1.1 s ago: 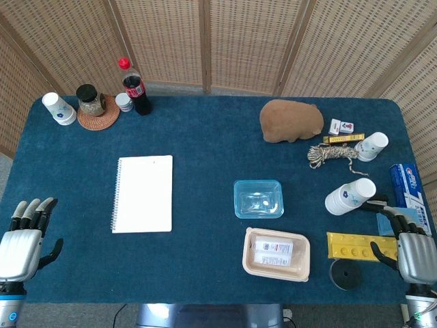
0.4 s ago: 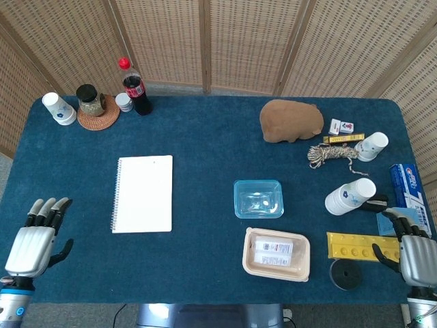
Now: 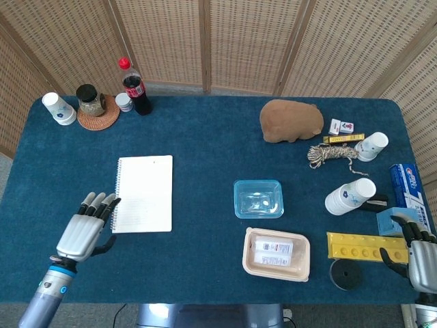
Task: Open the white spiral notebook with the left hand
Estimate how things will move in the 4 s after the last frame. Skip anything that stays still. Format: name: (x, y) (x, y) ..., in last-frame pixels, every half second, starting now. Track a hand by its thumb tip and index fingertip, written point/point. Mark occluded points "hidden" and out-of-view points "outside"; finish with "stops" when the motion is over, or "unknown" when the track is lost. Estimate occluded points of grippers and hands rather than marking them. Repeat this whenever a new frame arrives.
white spiral notebook: (143, 194) (143, 194) (143, 194) (143, 194) (138, 191) (134, 184) (126, 185) (107, 187) (107, 187)
left robot hand: (114, 236)/(119, 199) (166, 238)/(167, 204) (169, 234)/(177, 200) (171, 230)/(176, 200) (166, 225)/(168, 193) (149, 215)/(145, 179) (93, 216)/(71, 182) (49, 232)/(21, 201) (53, 238)/(33, 202)
right robot hand: (382, 249)/(392, 217) (397, 254)/(410, 221) (404, 256)/(418, 223) (412, 265)/(429, 228) (410, 260)/(429, 228) (408, 258)/(427, 226) (405, 254)/(423, 222) (397, 250)/(413, 217) (391, 250)/(405, 217)

